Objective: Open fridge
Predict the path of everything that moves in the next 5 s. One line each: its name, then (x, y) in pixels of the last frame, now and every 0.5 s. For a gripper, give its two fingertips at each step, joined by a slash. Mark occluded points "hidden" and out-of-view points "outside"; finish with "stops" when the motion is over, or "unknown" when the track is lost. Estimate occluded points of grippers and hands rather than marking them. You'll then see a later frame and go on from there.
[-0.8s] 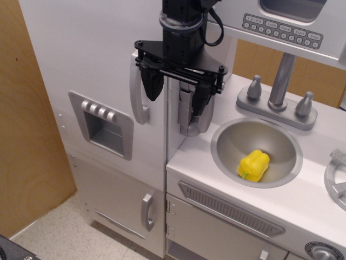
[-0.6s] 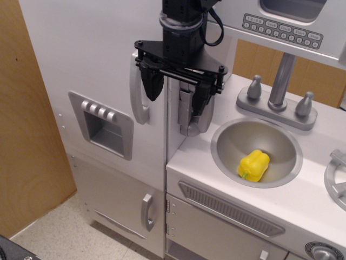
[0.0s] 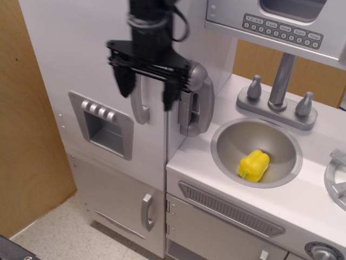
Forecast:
silver fridge door with ice dispenser: (105, 84) (105, 84) (105, 84) (105, 84) (103, 86) (94, 89) (85, 92) (85, 92) (85, 92) (85, 92) (78, 98)
black robot gripper: (125, 97)/(167, 111) (116, 91)/(152, 104) (119, 90)/(144, 99) (123, 89)/(137, 93) (118, 91)/(130, 96) (95, 103)/(111, 111) (87, 127)/(115, 143) (122, 143)/(159, 160) (165, 121)/(204, 137) (163, 105)/(202, 118) (125, 100)/(164, 114)

